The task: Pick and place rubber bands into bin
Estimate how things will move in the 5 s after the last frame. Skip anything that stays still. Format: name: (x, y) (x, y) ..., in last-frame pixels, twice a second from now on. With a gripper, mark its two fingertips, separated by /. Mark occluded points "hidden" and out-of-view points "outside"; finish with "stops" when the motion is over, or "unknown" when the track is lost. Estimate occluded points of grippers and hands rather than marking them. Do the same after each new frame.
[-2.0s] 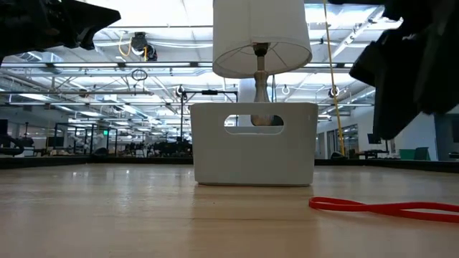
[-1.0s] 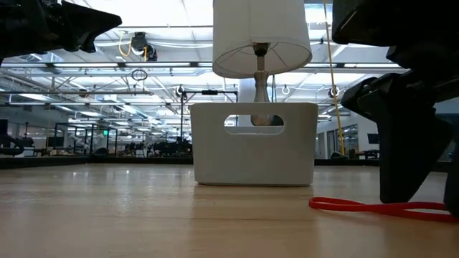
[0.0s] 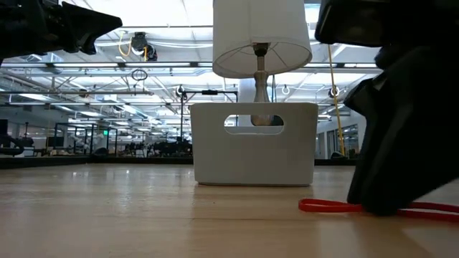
red rubber band: (386, 209) (366, 110) (344, 66) (341, 101) (361, 140) (325, 98) (256, 79) (258, 103) (259, 127) (260, 141) hidden
robot's left gripper: (120, 20)/(120, 19) (121, 21)/(120, 20) (122, 27)/(121, 27) (123, 37)/(122, 37) (124, 41)/(124, 40) (126, 45)/(125, 45) (126, 45)/(125, 45) (126, 47)/(125, 46) (126, 50)/(125, 50) (126, 50)/(125, 50) (127, 56)/(126, 56)
robot's right gripper: outside/(405, 255) (411, 173)/(411, 173) outside (345, 35)/(345, 35) (352, 81)/(352, 81) (331, 39)/(331, 39) (269, 30)/(269, 30) (272, 107)/(272, 107) (270, 96)/(266, 101) (265, 78)/(261, 82) (269, 60)/(269, 61)

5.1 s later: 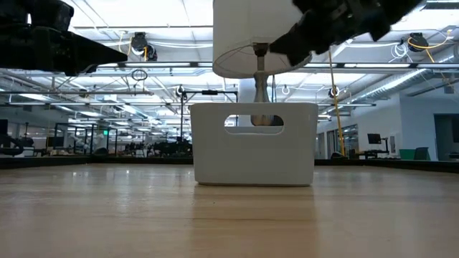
robot's left gripper: (126, 55)/(126, 55) (120, 40)/(120, 40) (121, 49)/(121, 48) outside outside (96, 28)/(96, 28) (97, 44)/(97, 44) (97, 46)/(97, 46) (96, 47)/(95, 47) (96, 48)/(95, 48) (96, 43)/(95, 42)
robot's right gripper: (274, 48)/(274, 48) (336, 23)/(336, 23) (355, 31)/(355, 31) (370, 17)/(370, 17) (380, 2)/(380, 2) (377, 29)/(377, 29) (370, 52)/(370, 52) (369, 51)/(369, 51) (369, 47)/(369, 47) (371, 40)/(371, 40) (371, 40)/(371, 40)

